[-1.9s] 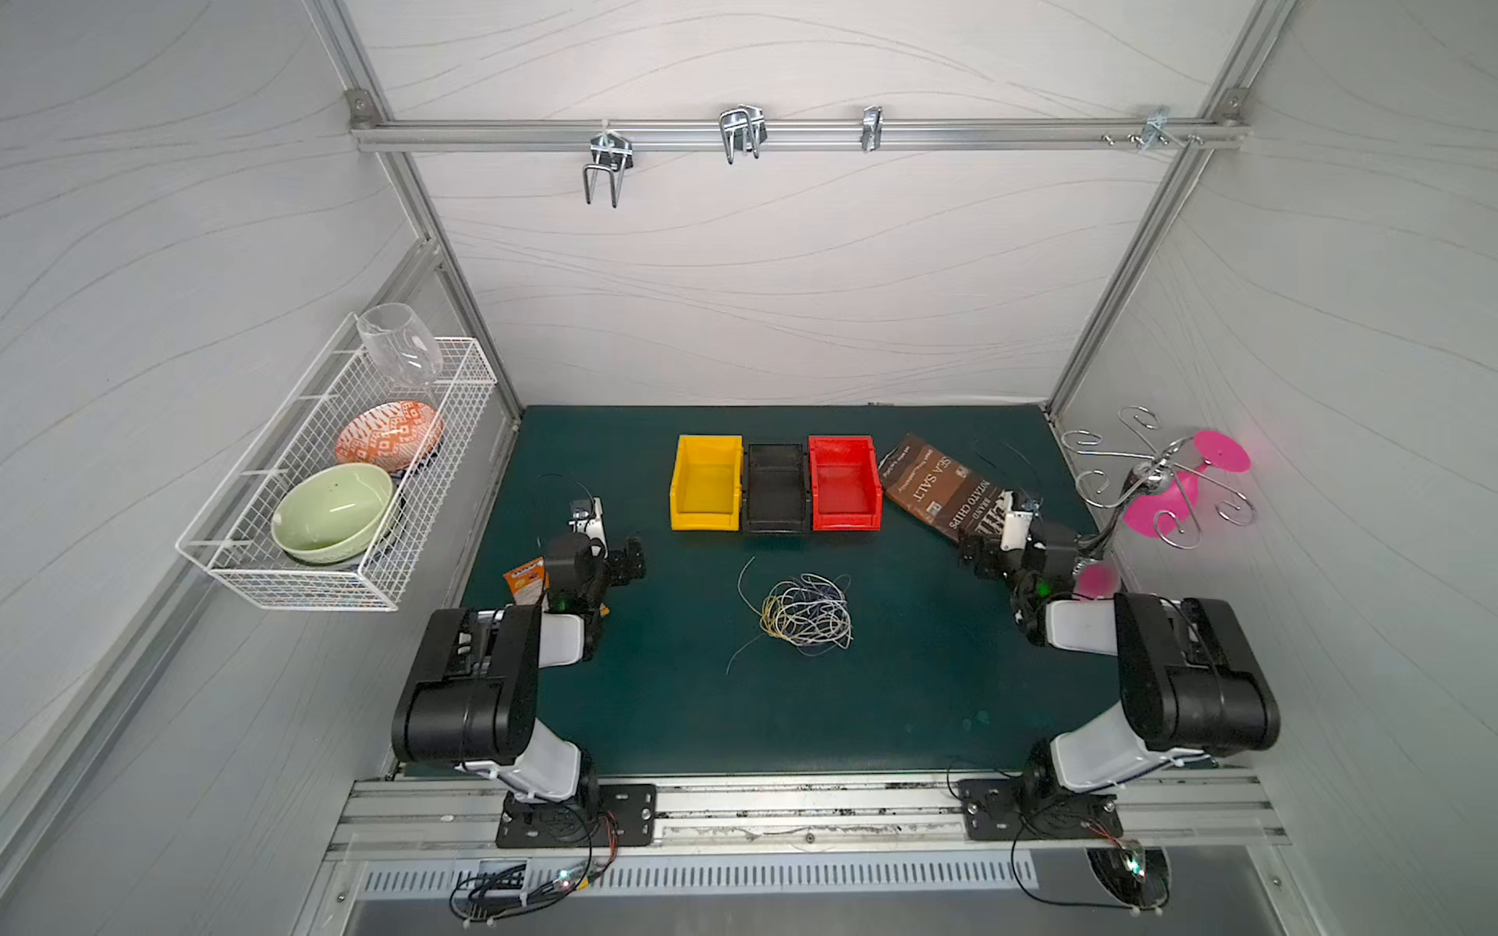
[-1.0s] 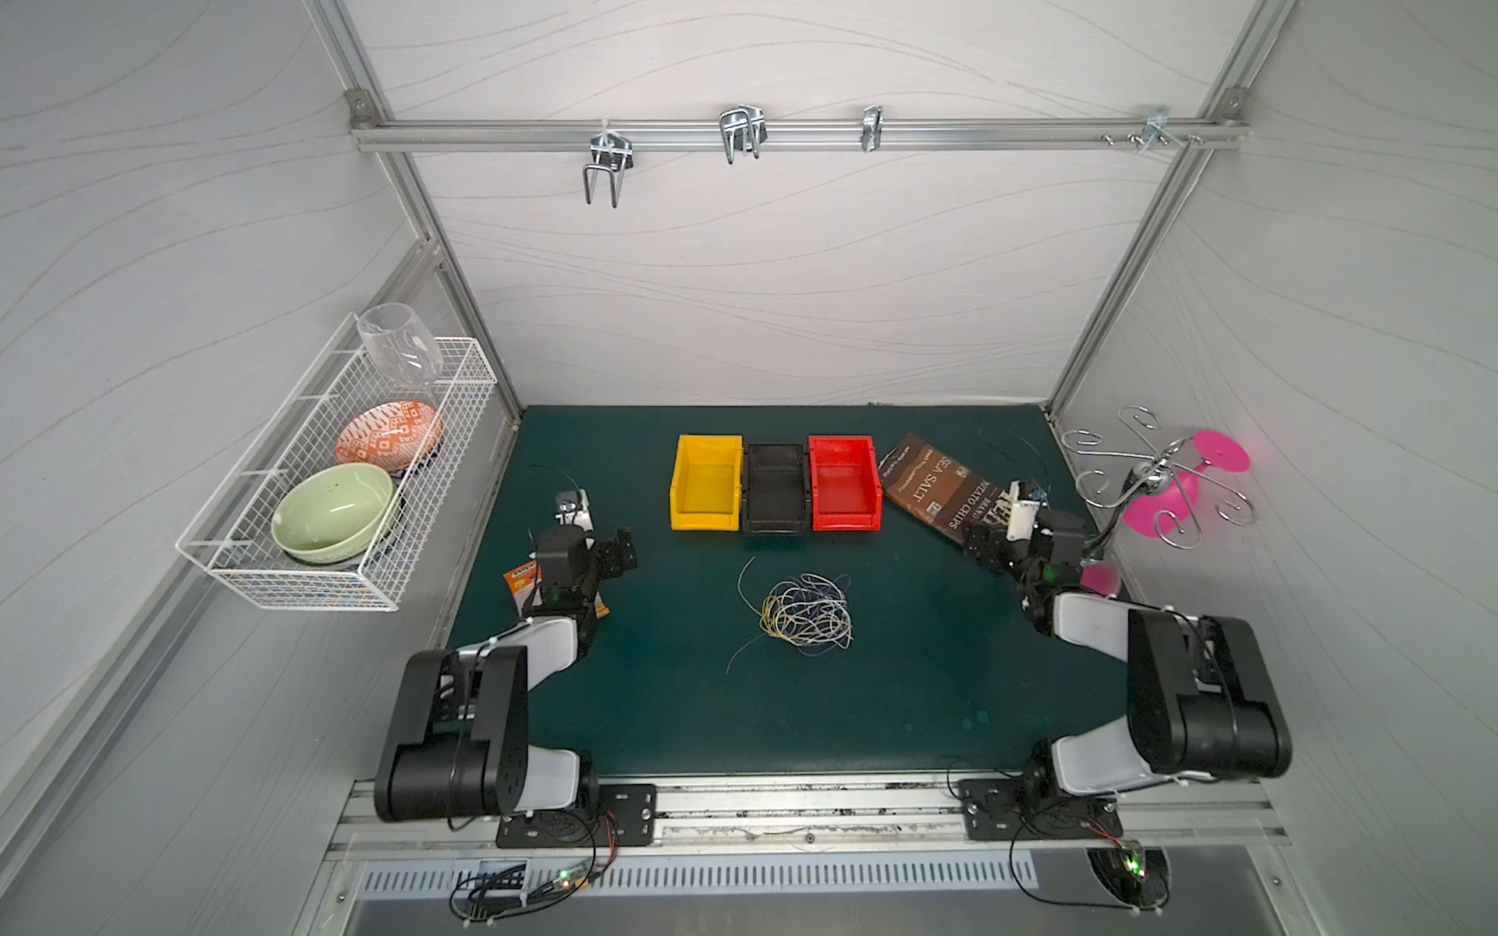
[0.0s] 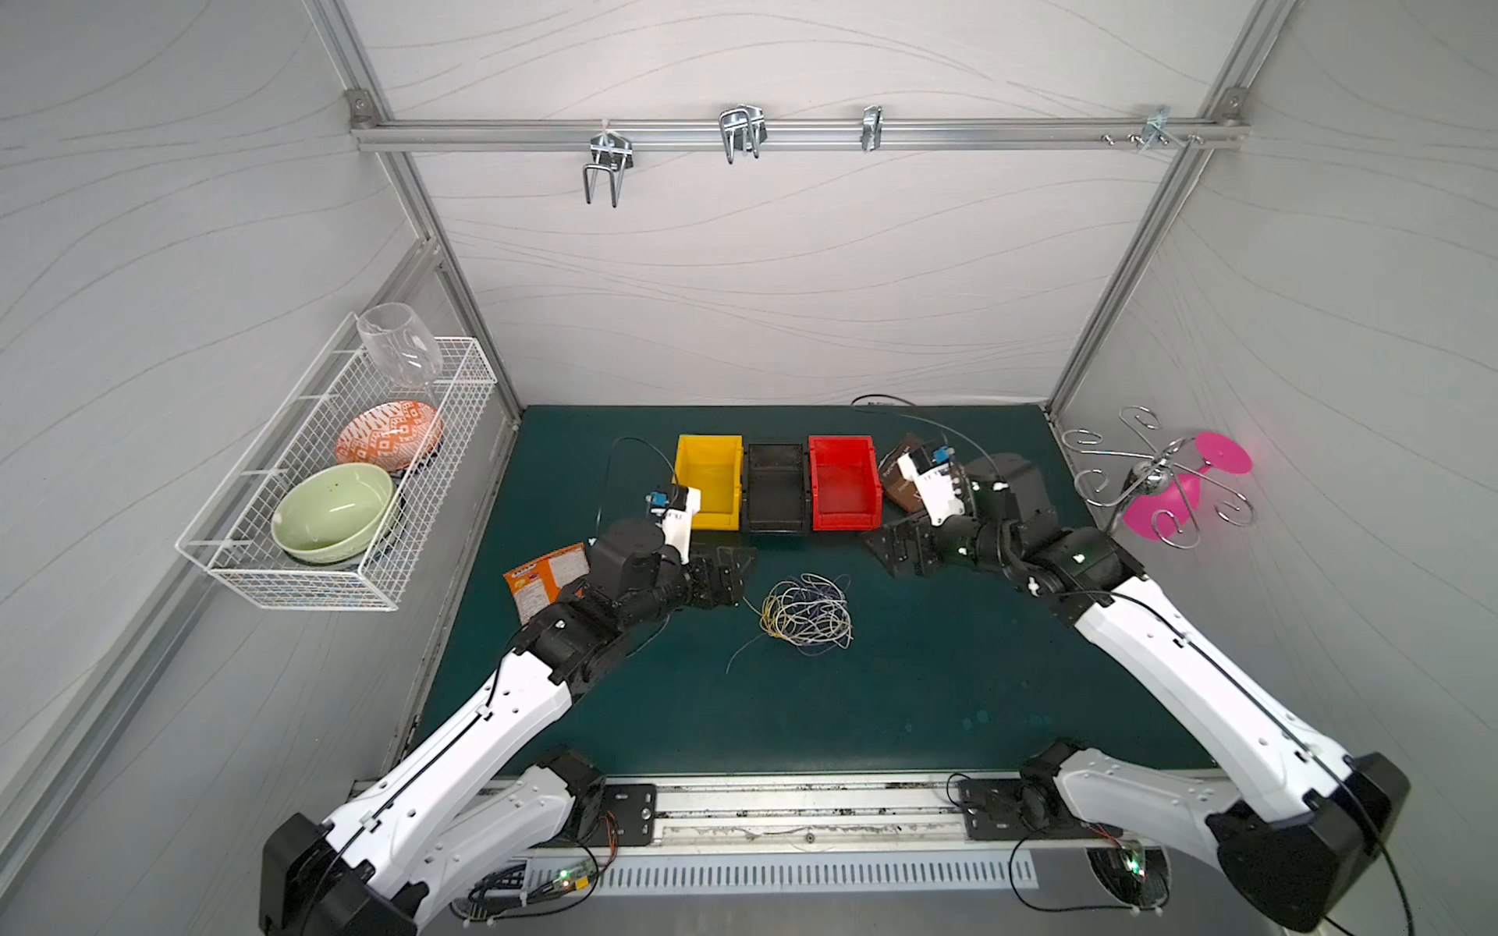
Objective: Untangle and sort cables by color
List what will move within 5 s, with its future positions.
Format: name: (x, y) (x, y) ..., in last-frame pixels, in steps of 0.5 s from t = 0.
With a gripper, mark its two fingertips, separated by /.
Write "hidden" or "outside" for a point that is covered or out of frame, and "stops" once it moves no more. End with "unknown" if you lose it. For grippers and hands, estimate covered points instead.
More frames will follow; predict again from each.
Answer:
white cable: (810, 608) (810, 608) (810, 608) (812, 607) (812, 593) (814, 577) (836, 559) (843, 555) (844, 553) (847, 549) (861, 523)
left gripper: (747, 597)/(754, 555) (767, 615)/(769, 582) (782, 623)/(782, 597) (786, 622)/(786, 608) (786, 621)/(786, 613) (781, 620)/(781, 611) (778, 620)/(778, 609) (791, 621)/(794, 599) (822, 616)/(829, 587) (846, 608)/(852, 589) (843, 609)/(847, 598)
right gripper: (887, 571)/(864, 536) (857, 592)/(838, 562) (835, 602)/(821, 577) (831, 586)/(825, 576) (833, 564)/(828, 557) (839, 546)/(834, 539) (860, 522)/(857, 515) (866, 515)/(864, 508) (865, 512)/(862, 505) (865, 505)/(863, 498) (899, 463)/(896, 454)

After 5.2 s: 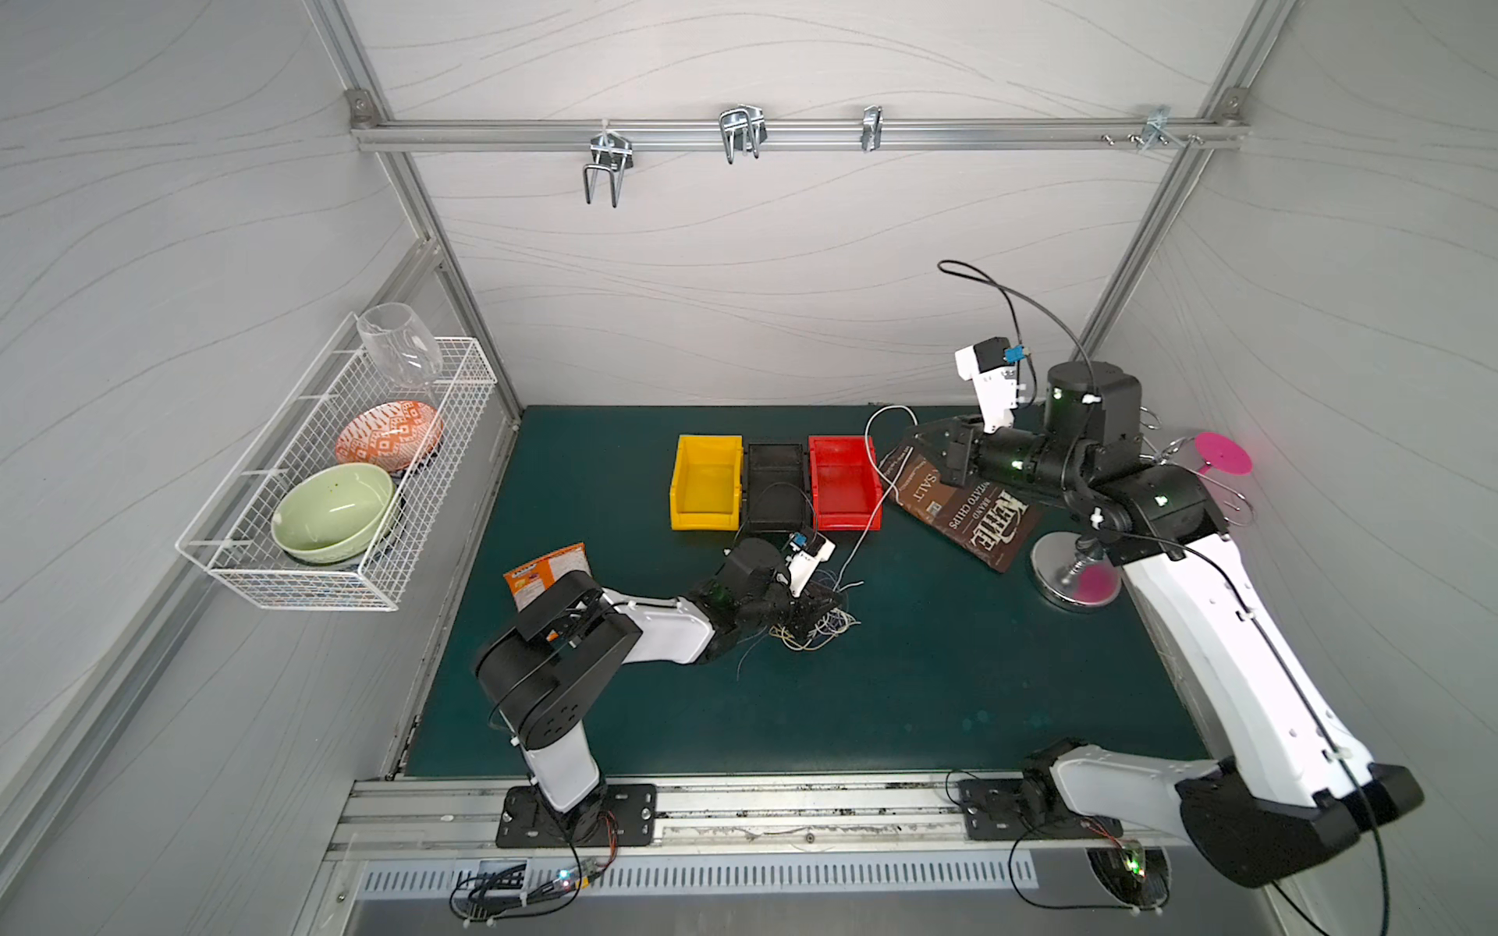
white cable: (868, 510) (884, 489) (891, 488) (890, 497) (891, 495) (870, 520) (818, 575) (808, 573) (802, 571) (794, 565) (770, 533)
white cable: (817, 620) (818, 618) (821, 621) (824, 625) (824, 625) (822, 620) (816, 607) (808, 599) (804, 599) (796, 593) (808, 590)
blue cable: (819, 611) (821, 611) (824, 613) (826, 615) (826, 615) (823, 606) (815, 590) stops
left gripper: (840, 611)/(843, 601) (840, 611)/(843, 601) (836, 612)/(842, 595) (843, 613)/(851, 588) (861, 603)/(864, 586) (847, 571)/(850, 562) (813, 545)/(815, 538) (808, 540)/(811, 533) (804, 539)/(806, 532) (799, 536)/(801, 529) (773, 501)/(776, 494)
right gripper: (915, 442)/(913, 433) (939, 412)/(937, 404) (948, 407)/(944, 399) (940, 418)/(936, 408) (940, 419)/(938, 409) (950, 449)/(943, 434) (932, 530)/(920, 500) (855, 590)/(853, 555) (823, 584)/(821, 555) (821, 581)/(819, 563) (836, 582)/(833, 573)

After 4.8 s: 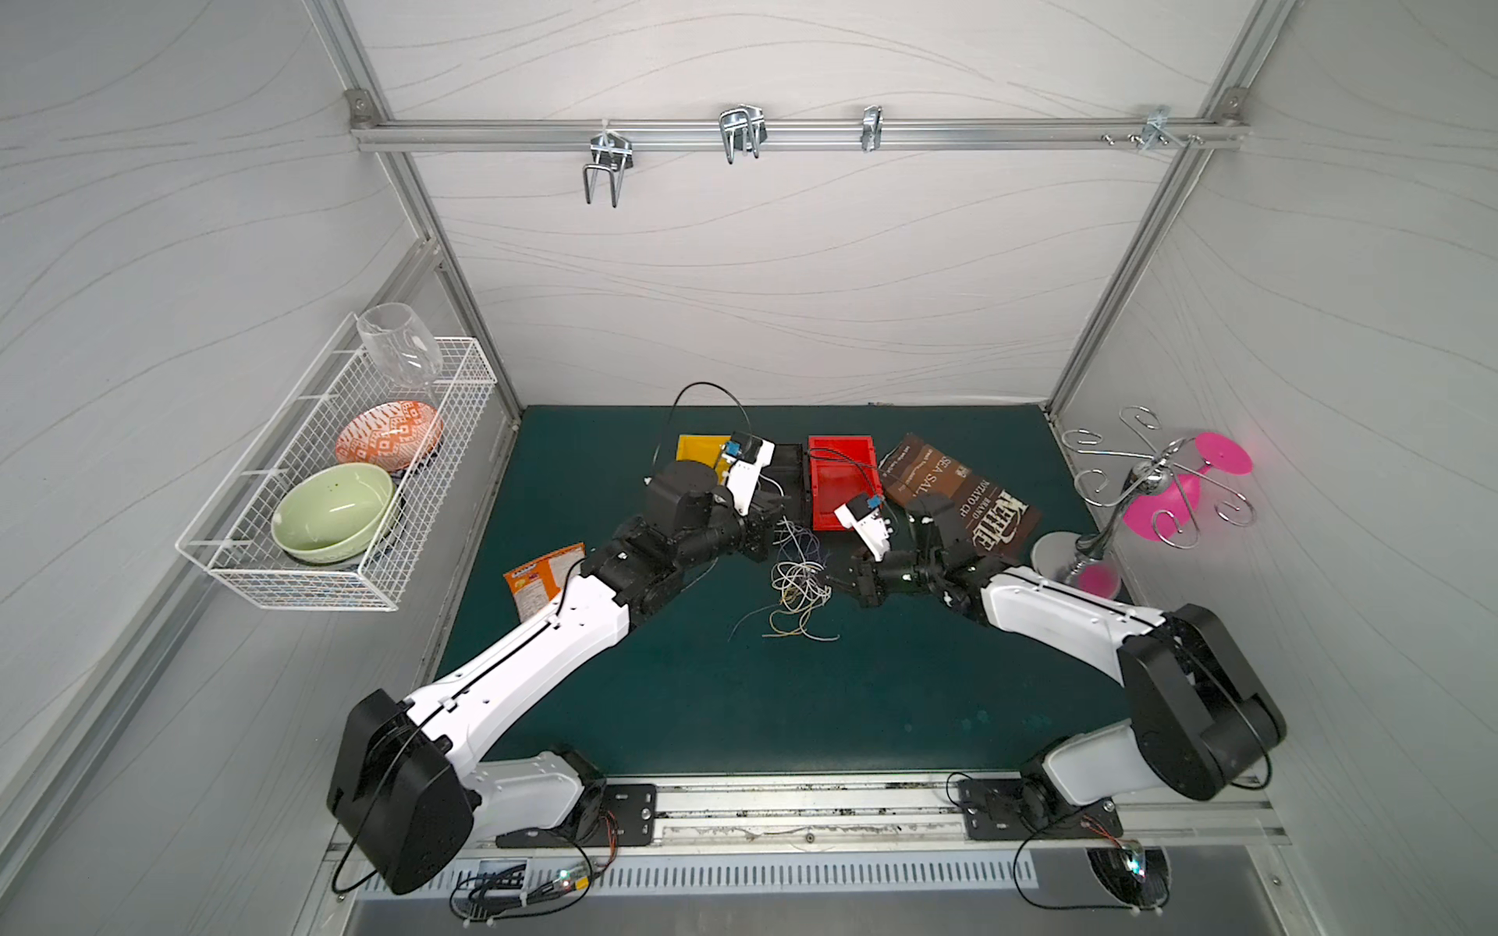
white cable: (782, 548) (745, 504) (744, 497) (772, 519) (779, 529) (786, 518) (815, 490) (850, 470) (845, 481) stops
white cable: (801, 590) (824, 591) (836, 593) stops
yellow cable: (798, 615) (815, 619) (826, 617) stops
blue cable: (803, 583) (826, 588) (840, 592) stops
left gripper: (784, 515)/(786, 508) (752, 475)/(755, 468) (754, 470)/(756, 463) (776, 484)/(778, 477) (790, 490)/(792, 483) (787, 499)/(793, 487) (764, 517)/(779, 493) (744, 536)/(765, 505) (740, 545)/(761, 516) stops
right gripper: (826, 580)/(824, 571) (855, 585)/(852, 576) (888, 576)/(871, 553) (871, 569)/(849, 525) (822, 563)/(809, 516) (803, 546)/(796, 511) (826, 520)/(821, 500) (854, 487)/(852, 480) (851, 495)/(846, 488) (847, 503)/(840, 496) (854, 512)/(838, 496)

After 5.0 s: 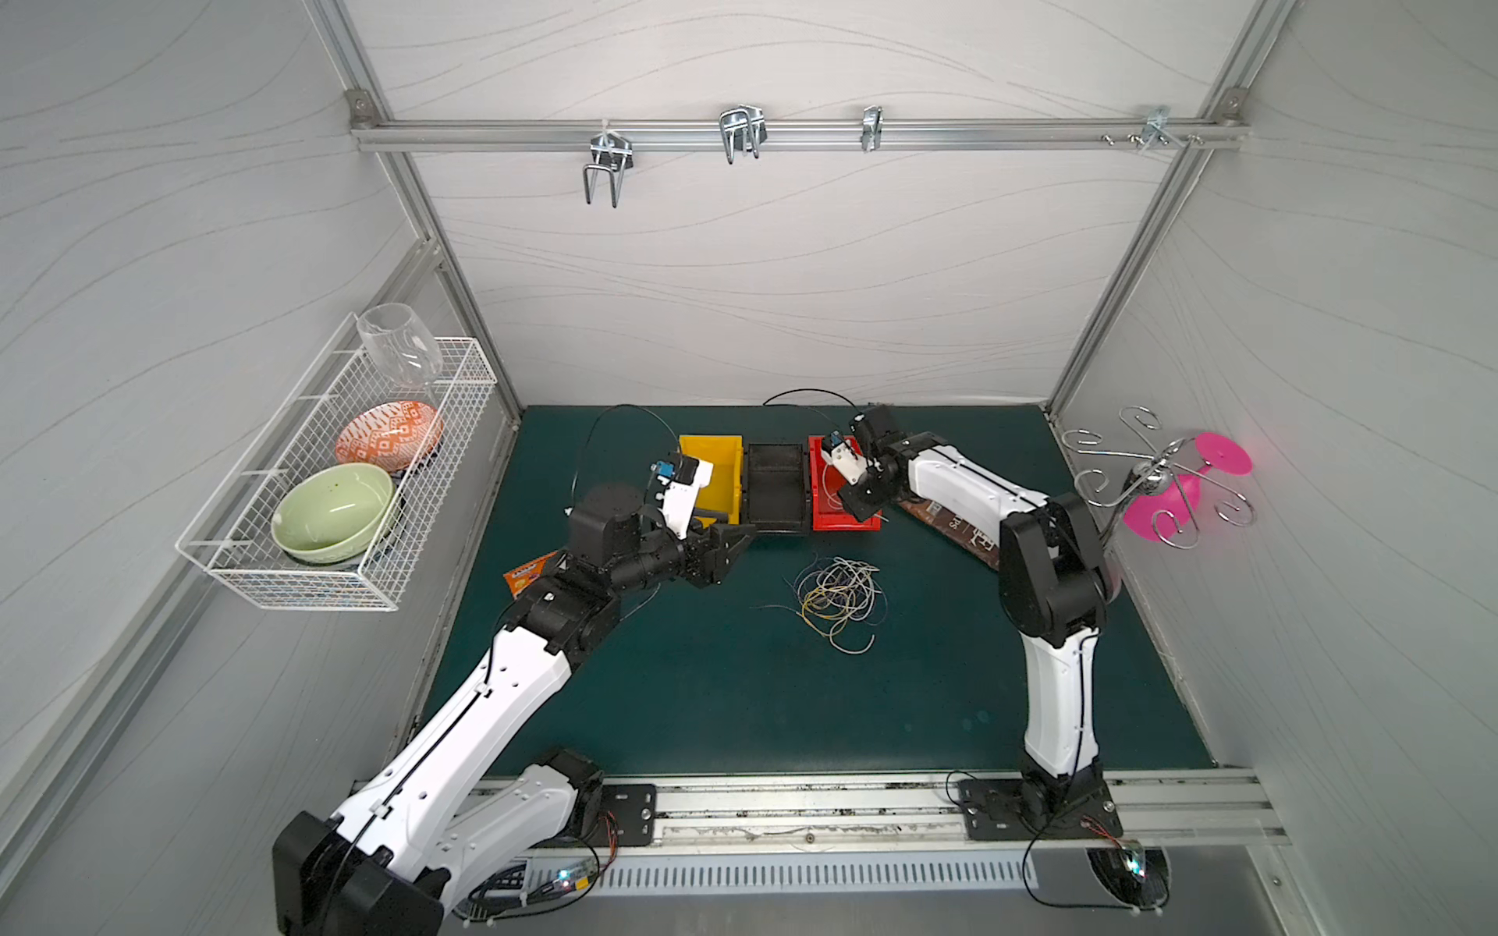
left gripper: (737, 555)/(758, 526) (737, 557)/(758, 531) (735, 577)/(755, 550) (732, 591)/(748, 563) (728, 594)/(745, 566) (728, 594)/(744, 566) (728, 594)/(744, 566) (730, 594)/(747, 566) (735, 594)/(751, 566) (747, 602)/(762, 574) (753, 606)/(768, 577)
right gripper: (854, 512)/(838, 496) (885, 494)/(861, 466) (900, 527)/(880, 499) (867, 534)/(850, 510) (852, 513)/(844, 501) (852, 487)/(845, 478) (846, 495)/(836, 480) (854, 491)/(838, 470) (887, 505)/(868, 480) (867, 545)/(851, 525) (850, 565)/(838, 550)

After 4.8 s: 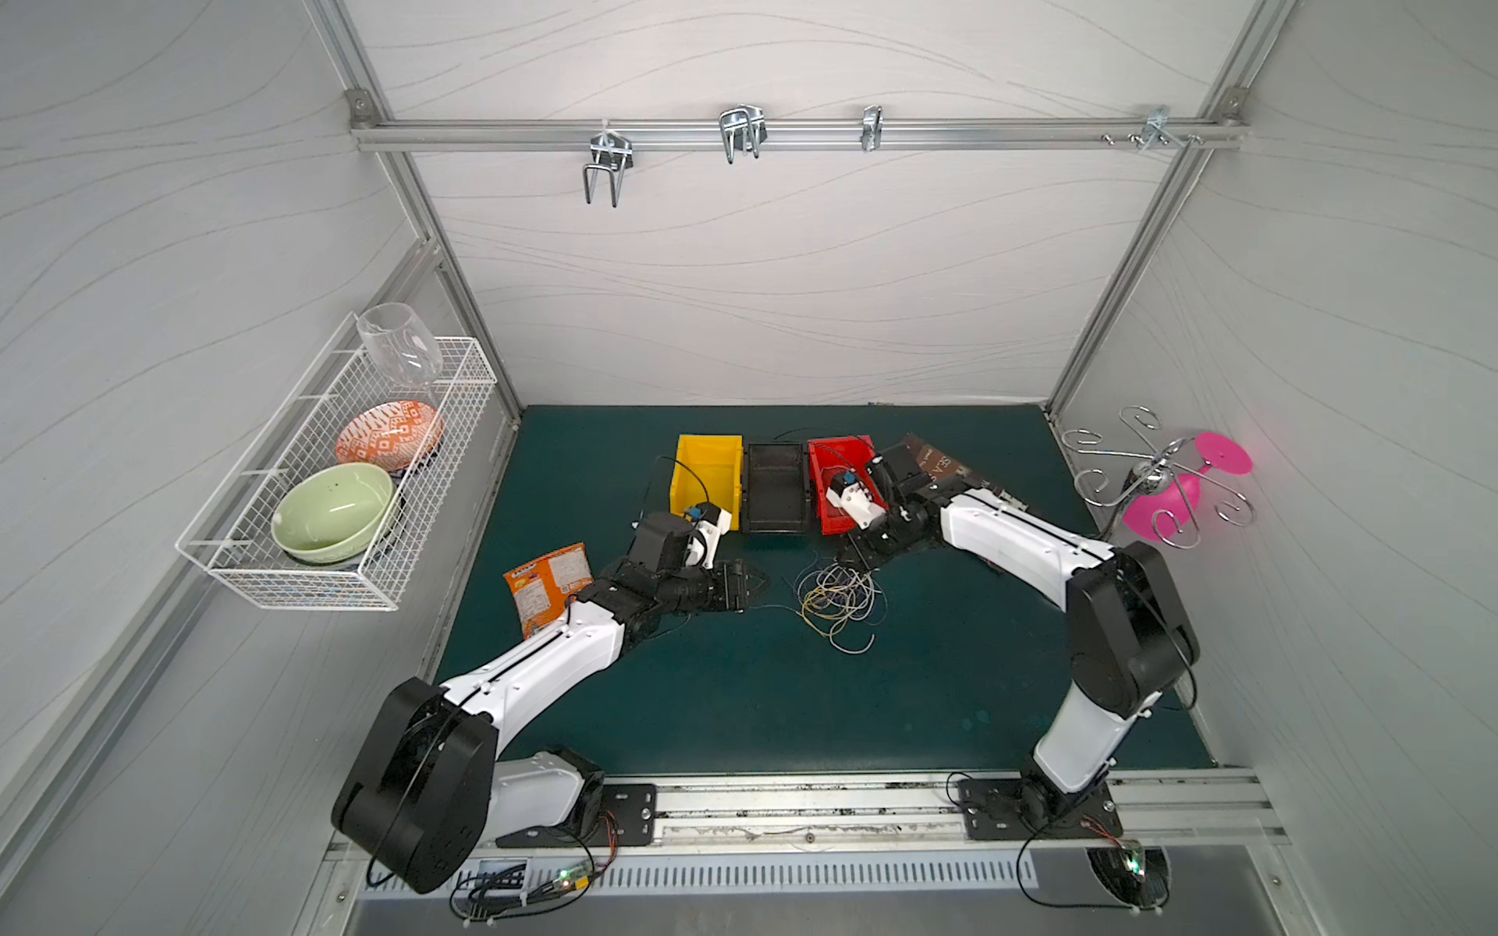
white cable: (838, 594) (839, 593) (835, 584) (814, 550) (823, 551) (844, 546) (843, 541) (839, 538) (832, 528) (808, 509) (789, 490)
blue cable: (843, 594) (839, 593) (830, 590) (808, 582) (825, 590) (843, 600) stops
left gripper: (754, 606)/(768, 578) (752, 605)/(768, 575) (754, 598)/(770, 567) (772, 569)/(787, 538) (813, 542)/(823, 519) (825, 549)/(840, 528) (823, 552)/(835, 529) (827, 549)/(835, 530) (820, 534)/(826, 524) (779, 510)/(781, 503) (770, 482)/(772, 475)
right gripper: (852, 569)/(838, 552) (845, 558)/(837, 547) (839, 539)/(835, 532) (831, 495)/(829, 488) (824, 490)/(822, 483) (839, 481)/(837, 474) (841, 480)/(839, 473) (843, 483)/(843, 473) (858, 497)/(856, 482) (894, 544)/(879, 525) (881, 553)/(862, 529)

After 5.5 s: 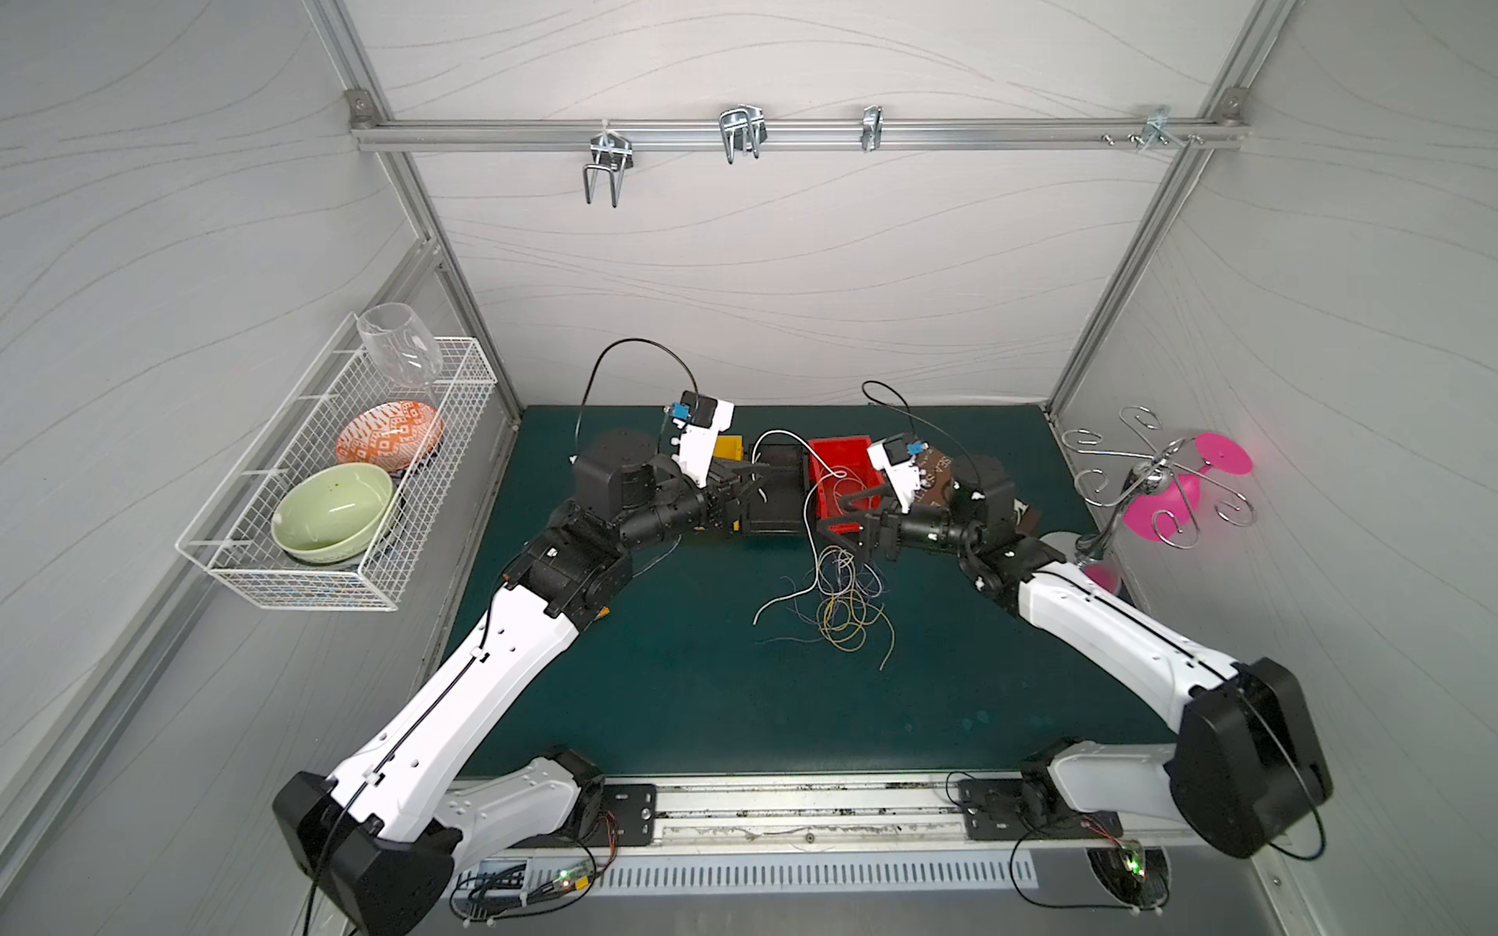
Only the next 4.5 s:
white cable: (798, 510) (793, 514) (789, 516) (791, 511) (793, 506) (811, 488) (851, 459) (866, 462) stops
left gripper: (763, 477)/(765, 470) (763, 497)/(765, 479) (762, 511)/(765, 486) (759, 506)/(766, 481) (756, 501)/(767, 476) (770, 492)/(779, 470) (811, 478)/(811, 463) (842, 473)/(845, 463) (830, 488)/(835, 475) (772, 503)/(779, 481)
right gripper: (829, 534)/(836, 498) (817, 527)/(827, 497) (807, 523)/(818, 498) (807, 527)/(812, 507) (806, 531)/(806, 516) (832, 512)/(829, 502) (886, 469)/(882, 460) (895, 466)/(893, 456) (909, 464)/(907, 454) (907, 459)/(903, 443)

